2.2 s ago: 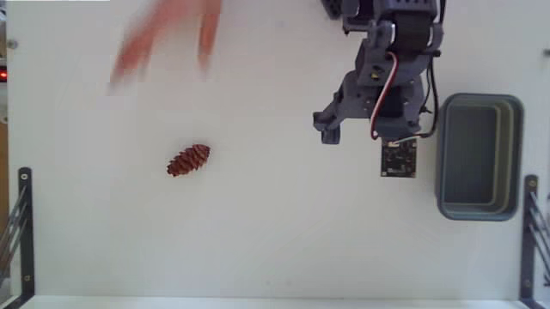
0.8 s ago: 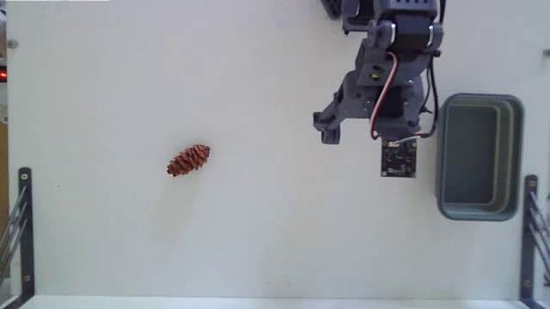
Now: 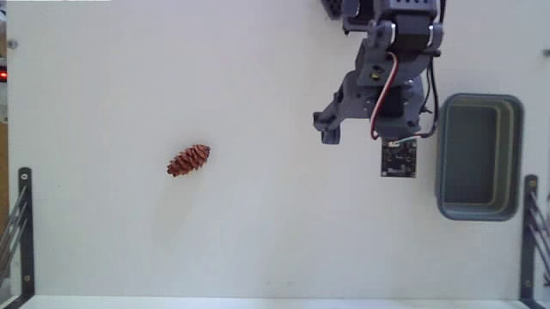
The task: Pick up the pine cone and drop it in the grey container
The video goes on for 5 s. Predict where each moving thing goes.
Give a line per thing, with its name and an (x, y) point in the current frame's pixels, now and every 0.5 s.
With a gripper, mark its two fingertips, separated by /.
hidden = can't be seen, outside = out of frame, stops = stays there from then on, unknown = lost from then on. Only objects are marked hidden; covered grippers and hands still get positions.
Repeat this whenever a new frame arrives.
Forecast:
gripper: (372, 130)/(370, 60) (372, 130)/(370, 60) (372, 130)/(370, 60) (372, 130)/(370, 60) (372, 130)/(370, 60) (372, 130)/(370, 60) (372, 130)/(370, 60) (372, 130)/(370, 60) (372, 130)/(370, 60) (372, 130)/(370, 60) (350, 128)/(360, 60)

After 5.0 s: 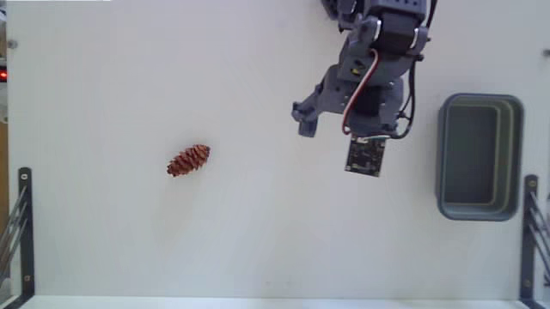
gripper: (348, 127)/(359, 60) (319, 119)/(344, 56) (292, 105)/(331, 50) (281, 97)/(326, 47) (278, 94)/(324, 46) (268, 86)/(319, 42) stops

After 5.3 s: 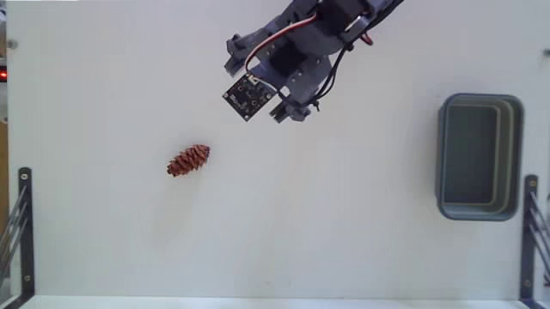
gripper: (266, 84)/(318, 41) (266, 84)/(318, 41) (254, 98)/(307, 53) (229, 124)/(283, 78) (208, 146)/(262, 100) (189, 164)/(243, 118) (189, 165)/(243, 118) (187, 168)/(240, 121) stops

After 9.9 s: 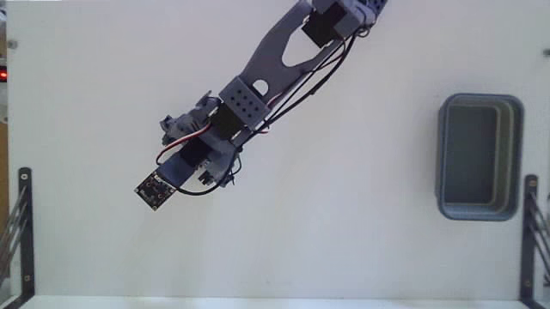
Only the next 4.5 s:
gripper: (188, 167)/(231, 130) (188, 167)/(228, 132) (188, 168)/(225, 135) (187, 168)/(222, 138) (187, 168)/(220, 140) (187, 168)/(217, 143) (187, 168)/(214, 145) (187, 168)/(211, 148) (187, 169)/(208, 150) (187, 169)/(205, 153)

